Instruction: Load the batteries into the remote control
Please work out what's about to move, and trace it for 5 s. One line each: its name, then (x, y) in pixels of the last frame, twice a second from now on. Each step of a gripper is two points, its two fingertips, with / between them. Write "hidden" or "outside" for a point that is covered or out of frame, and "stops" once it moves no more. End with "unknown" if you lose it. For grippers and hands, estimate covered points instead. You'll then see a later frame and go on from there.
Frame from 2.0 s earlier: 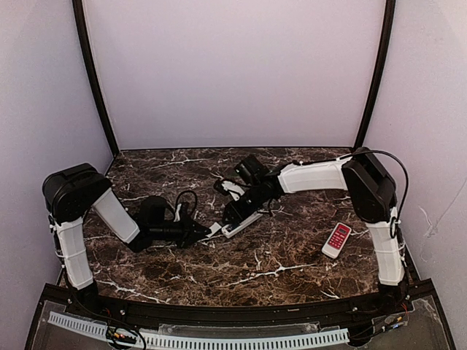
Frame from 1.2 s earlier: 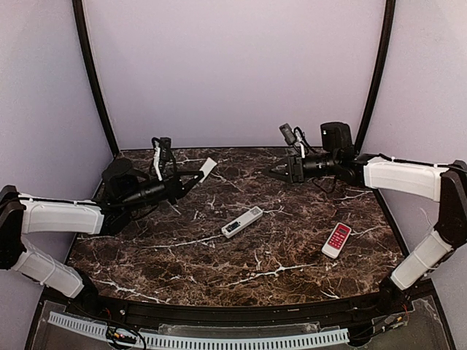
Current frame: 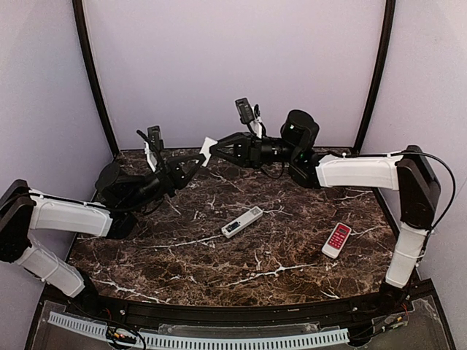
white battery cover: (207, 152) (206, 152) hidden hidden (238, 178) (236, 183) (236, 185) (232, 181) (223, 168) (226, 191) (232, 198)
left gripper: (205, 159)/(203, 155) (206, 163)/(205, 157) (215, 166)/(214, 161) (214, 166)/(215, 159) (213, 171)/(214, 160) (223, 183)/(225, 174) (230, 188)/(231, 183) (229, 185)/(229, 182) (219, 174)/(218, 171) (220, 197)/(220, 194) (226, 205)/(226, 202)
right gripper: (210, 147)/(210, 151) (208, 152)/(208, 155) (226, 168)/(227, 171) (239, 175)/(239, 178) (240, 177)/(239, 181) (240, 182)/(237, 185) (239, 183)/(236, 187) (244, 180)/(241, 183) (261, 168)/(257, 170) (262, 167)/(257, 177) (249, 181)/(249, 187)

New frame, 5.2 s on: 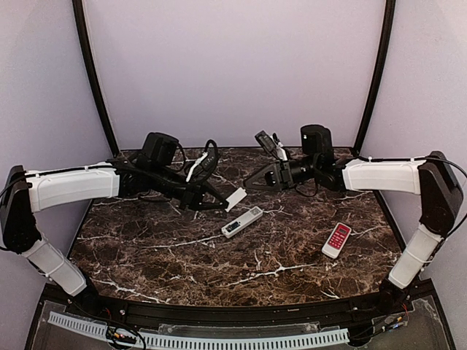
white battery cover: (235, 199) (236, 193) (236, 188) (235, 189) (235, 189) (235, 189) (228, 196) (217, 206) (216, 217) (215, 223) (213, 227)
left gripper: (228, 206)/(228, 203) (228, 204)/(228, 200) (227, 202)/(227, 198) (233, 199)/(228, 194) (237, 197)/(231, 190) (238, 196)/(233, 190) (230, 202)/(227, 197) (220, 211)/(217, 207) (220, 221)/(217, 217) (219, 227)/(216, 223) (217, 232)/(214, 227)
right gripper: (244, 182)/(245, 187) (243, 182)/(245, 186) (242, 182)/(244, 185) (238, 186)/(239, 190) (236, 189)/(238, 192) (236, 187)/(238, 191) (240, 190)/(243, 194) (246, 196)/(249, 200) (242, 206)/(246, 209) (238, 214)/(241, 217) (233, 225)/(236, 228)

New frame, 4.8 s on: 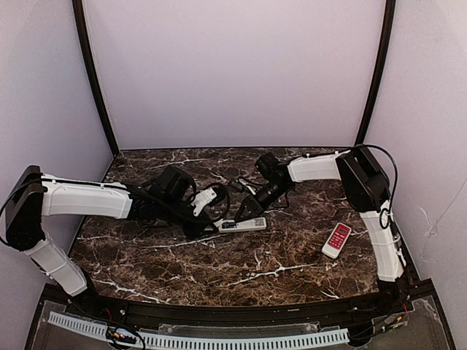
white remote control: (242, 225) (239, 242) (237, 253) stops
white battery cover: (214, 226) (213, 234) (211, 242) (216, 252) (221, 257) stops
left gripper: (218, 230)/(215, 226) (216, 239)/(213, 234) (214, 248)/(211, 242) (218, 258)/(215, 252) (222, 261)/(220, 256) (224, 261)/(222, 255) stops
right gripper: (234, 219)/(237, 222) (229, 237)/(233, 240) (225, 242)/(230, 245) (237, 224)/(241, 228) (245, 217)/(250, 222) stops

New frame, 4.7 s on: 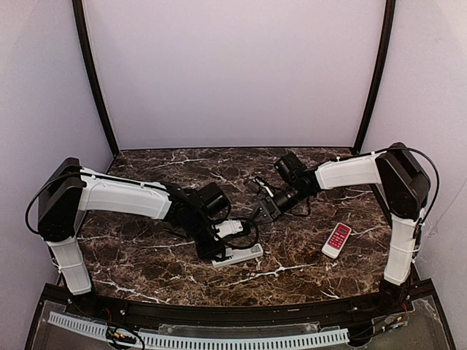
left gripper: (224, 260)/(224, 253) (225, 261)/(225, 254) (225, 260)/(227, 254) (227, 259)/(229, 254) (228, 261)/(230, 256) (229, 261)/(230, 257) (229, 262)/(231, 257) (230, 262)/(232, 257) (231, 261)/(232, 256) (230, 248)/(233, 245) (217, 239)/(219, 236)
right gripper: (247, 219)/(252, 225) (247, 219)/(252, 225) (247, 219)/(252, 225) (251, 215)/(256, 221) (253, 216)/(258, 221) (254, 216)/(259, 221) (254, 216)/(259, 221) (255, 217)/(259, 222) (255, 217)/(259, 222) (255, 215)/(259, 220) (249, 229)/(253, 233)

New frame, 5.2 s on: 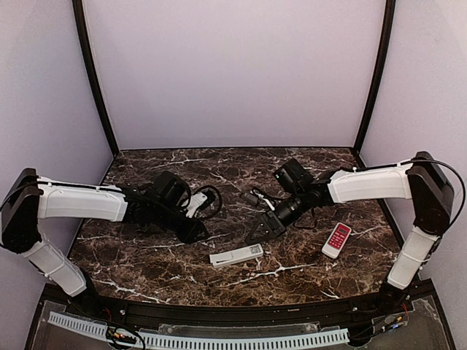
left gripper: (207, 238)/(209, 236) (208, 244)/(211, 241) (208, 251)/(210, 247) (208, 254)/(211, 250) (210, 255)/(212, 252) (212, 256)/(214, 252) (213, 255)/(215, 252) (219, 252)/(221, 248) (224, 256)/(226, 252) (228, 255)/(230, 251) (226, 247)/(228, 244)
right gripper: (245, 241)/(249, 244) (239, 245)/(242, 248) (232, 253)/(235, 256) (230, 253)/(233, 256) (228, 252)/(231, 255) (228, 252)/(231, 255) (228, 251)/(231, 254) (231, 245)/(234, 247) (236, 242)/(239, 245) stops

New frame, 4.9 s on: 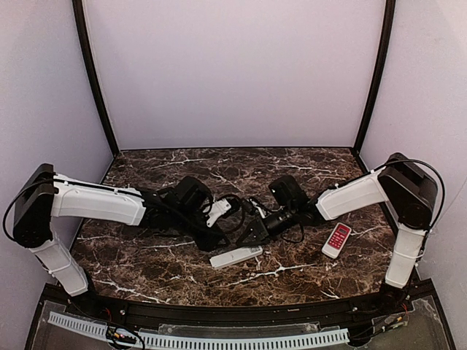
left gripper: (228, 245)/(230, 242) (221, 252)/(222, 248) (215, 259)/(215, 254) (210, 264)/(209, 258) (210, 262)/(211, 255) (209, 261)/(213, 252) (209, 260)/(215, 251) (209, 259)/(215, 251) stops
right gripper: (236, 243)/(239, 246) (243, 243)/(246, 246) (250, 243)/(254, 247) (255, 244)/(259, 247) (255, 247)/(259, 251) (255, 251)/(259, 254) (255, 253)/(259, 257) (255, 255)/(259, 258) stops

